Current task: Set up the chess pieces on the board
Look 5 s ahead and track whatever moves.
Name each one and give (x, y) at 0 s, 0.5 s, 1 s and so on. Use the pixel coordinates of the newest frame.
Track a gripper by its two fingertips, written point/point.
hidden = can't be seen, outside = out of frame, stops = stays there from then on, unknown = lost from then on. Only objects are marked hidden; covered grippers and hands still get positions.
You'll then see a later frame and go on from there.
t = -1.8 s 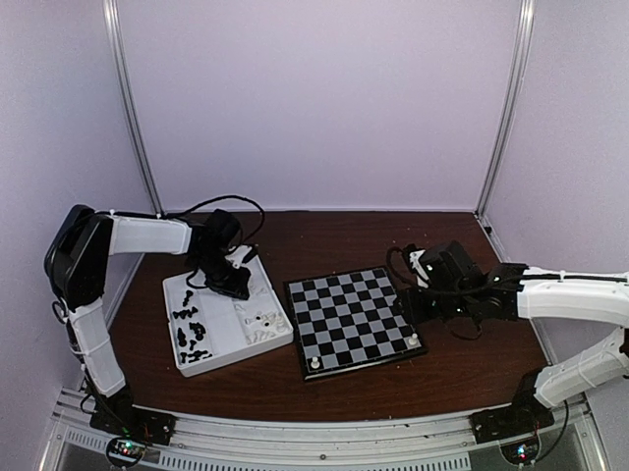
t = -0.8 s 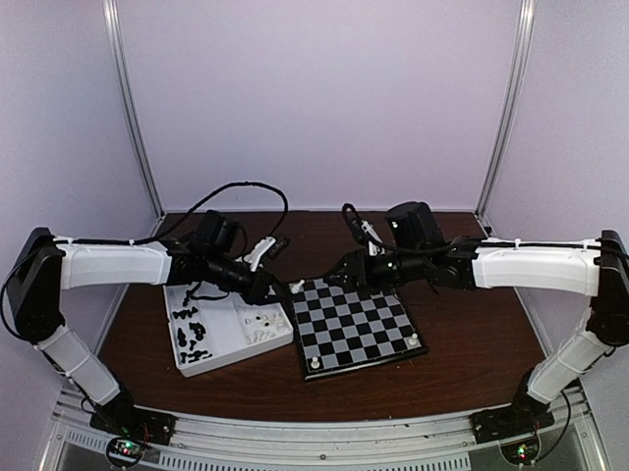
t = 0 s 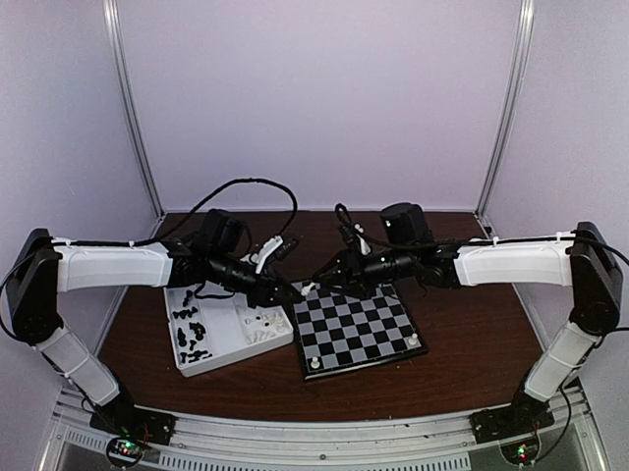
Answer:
white pawn: (311, 287) (312, 286) (313, 287) (318, 306) (311, 344) stops
white pawn: (305, 291) (306, 291) (308, 291) (305, 294) (304, 297) (295, 312) (303, 311) (306, 311) (302, 315) (296, 320) (297, 320)
left gripper: (301, 299)/(303, 294) (302, 300)/(304, 295) (304, 300)/(306, 295) (302, 301)/(304, 296) (301, 304)/(303, 299) (291, 318)/(294, 313) (299, 316)/(303, 311) (301, 316)/(306, 312) (298, 318)/(303, 314) (294, 320)/(300, 317) (294, 315)/(302, 311)
right gripper: (317, 287)/(313, 279) (316, 285)/(311, 276) (316, 286)/(311, 279) (318, 293)/(313, 285) (325, 299)/(320, 292) (340, 319)/(335, 312) (352, 320)/(347, 311) (369, 318)/(364, 306) stops

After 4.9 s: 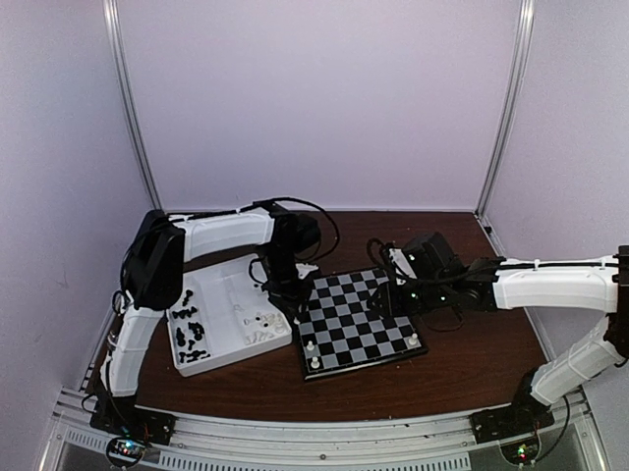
white pawn: (297, 320) (297, 320) (297, 320) (297, 320) (297, 320) (299, 319) (320, 325) (342, 339) (349, 344) stops
left gripper: (294, 321)/(301, 317) (294, 300)/(304, 296) (294, 307)/(303, 304) (294, 314)/(302, 311) (294, 319)/(301, 316) (296, 319)/(302, 316) (317, 326)/(323, 323) (339, 340)/(345, 337) (346, 345)/(355, 342) (328, 333)/(344, 329) (300, 331)/(317, 324)
right gripper: (372, 317)/(368, 305) (365, 313)/(358, 299) (365, 313)/(358, 299) (365, 313)/(358, 299) (365, 313)/(358, 299) (365, 313)/(358, 299) (383, 308)/(376, 294) (409, 303)/(401, 288) (419, 301)/(411, 286) (411, 313)/(403, 298) (380, 332)/(373, 318)

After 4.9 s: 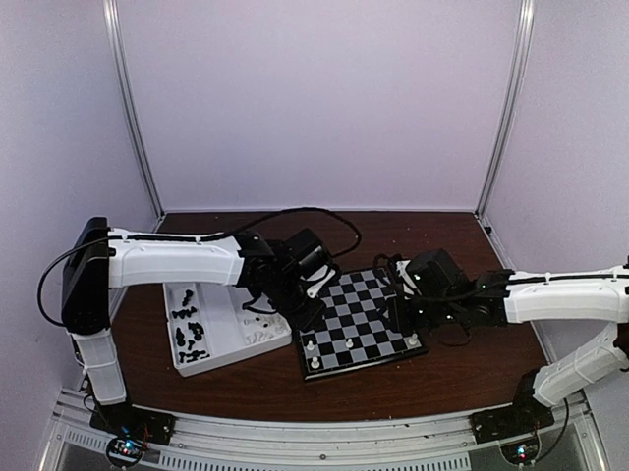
left gripper: (305, 333)/(322, 327) (286, 325)/(302, 317) (278, 322)/(294, 313) (278, 322)/(294, 313) (278, 322)/(294, 313) (278, 322)/(294, 313) (279, 323)/(295, 314) (280, 324)/(295, 316) stops
right gripper: (386, 329)/(379, 314) (363, 341)/(356, 329) (353, 350)/(347, 339) (352, 350)/(346, 339) (355, 346)/(350, 336) (358, 341)/(352, 332) (356, 346)/(351, 337) (355, 348)/(350, 340) (358, 347)/(354, 340) (376, 336)/(373, 330) (394, 329)/(390, 323)

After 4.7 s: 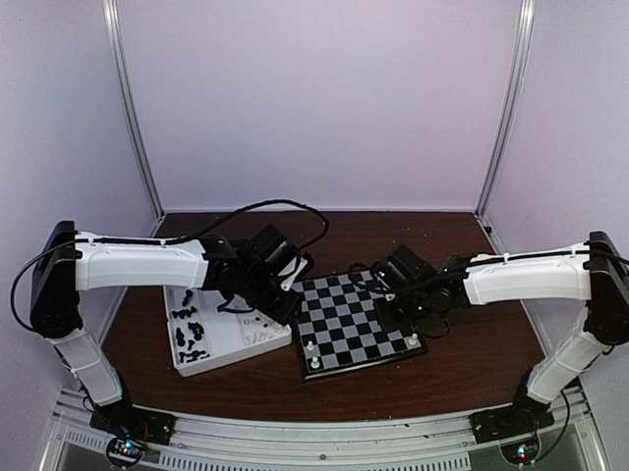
left gripper: (284, 326)/(299, 318) (285, 326)/(300, 318) (285, 327)/(300, 319) (285, 327)/(300, 319) (286, 328)/(301, 320) (291, 332)/(306, 324) (300, 341)/(315, 334) (304, 346)/(317, 341) (307, 348)/(316, 344) stops
right gripper: (385, 331)/(381, 325) (402, 327)/(398, 322) (410, 329)/(406, 323) (410, 332)/(407, 326) (410, 334)/(406, 327) (412, 330)/(407, 321) (415, 319)/(409, 308) stops

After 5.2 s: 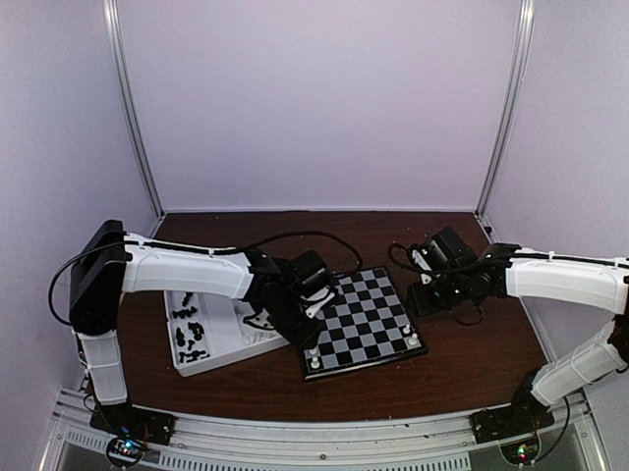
tall white chess piece: hidden hidden (277, 324) (277, 324) (277, 324) (284, 309) (324, 317) (347, 340) (353, 348) stops
left gripper: (308, 349)/(317, 346) (284, 333)/(294, 329) (265, 321)/(276, 317) (269, 326)/(280, 323) (272, 326)/(281, 323) (280, 311)/(287, 307) (319, 317)/(326, 314) (344, 340)/(351, 336) (340, 340)/(348, 335) (310, 314)/(322, 309) (280, 296)/(293, 291)
right gripper: (416, 316)/(410, 305) (416, 316)/(410, 305) (416, 316)/(410, 305) (416, 316)/(410, 305) (416, 316)/(410, 305) (416, 316)/(410, 305) (416, 315)/(410, 304) (418, 314)/(412, 303) (413, 319)/(406, 307) (394, 331)/(386, 318) (368, 345)/(360, 332)

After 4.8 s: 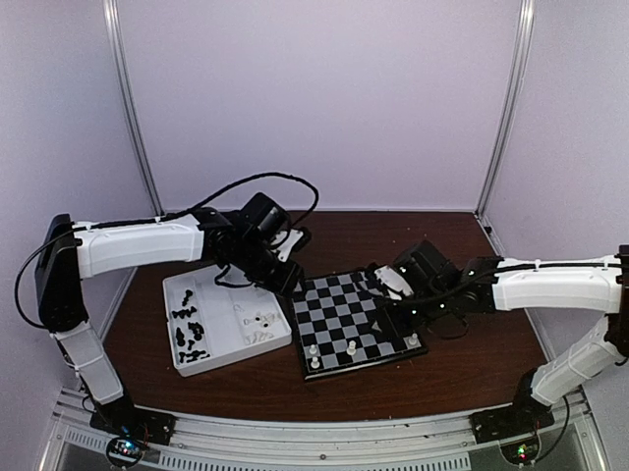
tall white chess piece: (352, 347) (352, 347) (352, 347) (352, 347) (355, 345) hidden hidden hidden (374, 347) stops
left gripper: (291, 297)/(305, 291) (263, 296)/(276, 290) (256, 299)/(269, 294) (255, 301)/(267, 295) (255, 303)/(268, 297) (255, 305)/(268, 299) (256, 307)/(269, 302) (260, 313)/(270, 310) (264, 318)/(272, 316) (266, 318)/(273, 315) (274, 315)/(281, 312)
right gripper: (381, 339)/(374, 325) (350, 353)/(343, 341) (356, 354)/(347, 342) (356, 352)/(350, 344) (362, 352)/(356, 344) (375, 354)/(369, 346) (378, 354)/(369, 344) (379, 343)/(369, 330) (380, 336)/(368, 319) (379, 333)/(367, 315) (382, 332)/(369, 314)

